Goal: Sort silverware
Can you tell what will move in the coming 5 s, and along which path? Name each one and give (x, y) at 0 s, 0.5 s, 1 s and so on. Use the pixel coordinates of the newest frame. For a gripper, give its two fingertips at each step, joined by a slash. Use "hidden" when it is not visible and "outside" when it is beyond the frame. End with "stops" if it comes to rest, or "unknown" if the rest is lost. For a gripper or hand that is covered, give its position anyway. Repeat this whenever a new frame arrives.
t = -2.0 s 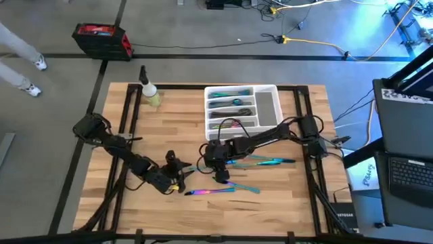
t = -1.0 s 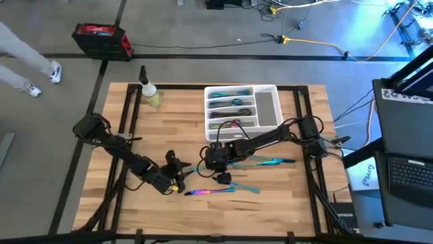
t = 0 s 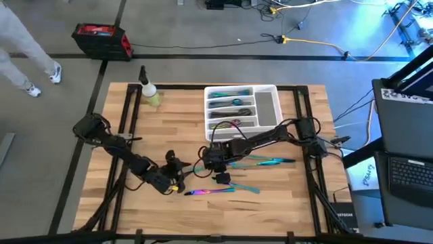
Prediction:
iridescent blue table knife: (212, 167) (212, 167) (212, 167) (212, 167) (212, 167) (212, 167) (212, 165) (212, 164) (213, 163) (218, 162) (222, 161)

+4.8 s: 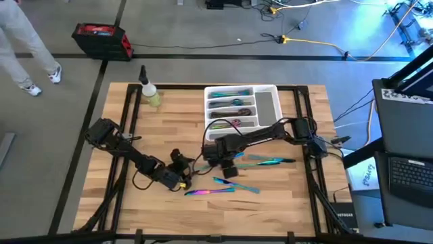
iridescent blue table knife: (221, 161) (223, 161) (223, 162) (223, 163) (223, 163) (224, 161) (225, 159) (226, 152) (229, 137) stops
right gripper: (216, 161)/(218, 165) (216, 162)/(217, 165) (216, 163)/(218, 166) (216, 163)/(218, 166) (216, 163)/(218, 166) (218, 162)/(219, 165) (219, 160)/(220, 163) (220, 152)/(221, 155) (223, 136)/(223, 138) (225, 131)/(225, 133) (225, 132)/(225, 136)

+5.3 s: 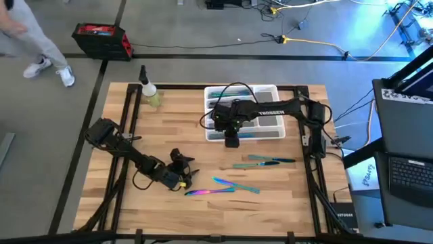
right gripper: (225, 132)/(225, 138) (230, 136)/(230, 143) (242, 152)/(243, 159) (247, 158)/(249, 166) stops

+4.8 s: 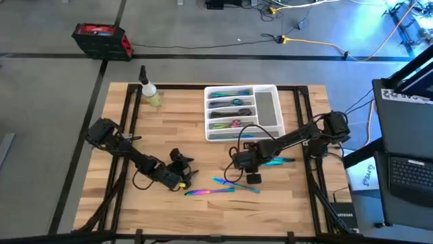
iridescent teal table knife: (259, 164) (259, 164) (258, 163) (257, 163) (255, 163) (256, 164) (255, 164) (255, 164) (256, 165) (253, 163) (247, 152)
right gripper: (248, 161)/(249, 168) (248, 161)/(249, 168) (248, 161)/(249, 168) (246, 161)/(248, 167) (246, 161)/(248, 167) (250, 161)/(251, 167) (250, 162)/(252, 167) (250, 163)/(251, 167) (250, 163)/(251, 166) (247, 162)/(248, 164) (242, 150)/(242, 153)

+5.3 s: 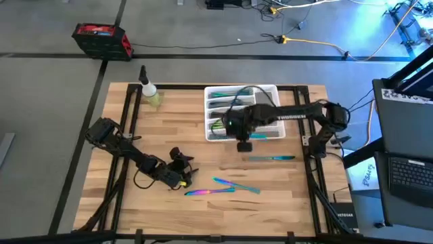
right gripper: (237, 136)/(237, 138) (238, 128)/(238, 131) (236, 130)/(236, 135) (249, 138)/(250, 145) (265, 149)/(266, 156) (269, 154)/(270, 161) (268, 156)/(269, 163) stops

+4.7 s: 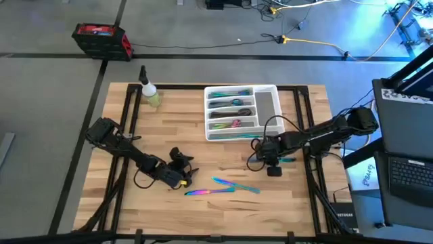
iridescent teal table knife: (272, 160) (273, 161) (270, 161) (269, 161) (259, 155) (248, 133) (243, 133) stops
left gripper: (194, 158)/(199, 169) (194, 158)/(199, 169) (194, 158)/(199, 169) (194, 158)/(199, 169) (194, 158)/(199, 169) (194, 158)/(199, 169) (194, 158)/(199, 169) (195, 159)/(199, 169) (196, 162)/(200, 173) (197, 166)/(200, 177) (197, 166)/(200, 178)
right gripper: (268, 159)/(269, 162) (269, 160)/(269, 163) (266, 159)/(267, 162) (265, 159)/(266, 162) (256, 154)/(257, 157) (244, 131)/(244, 134) (240, 131)/(240, 135) (237, 135)/(238, 140) (238, 154)/(239, 161) (229, 173)/(232, 180) (226, 179)/(229, 186)

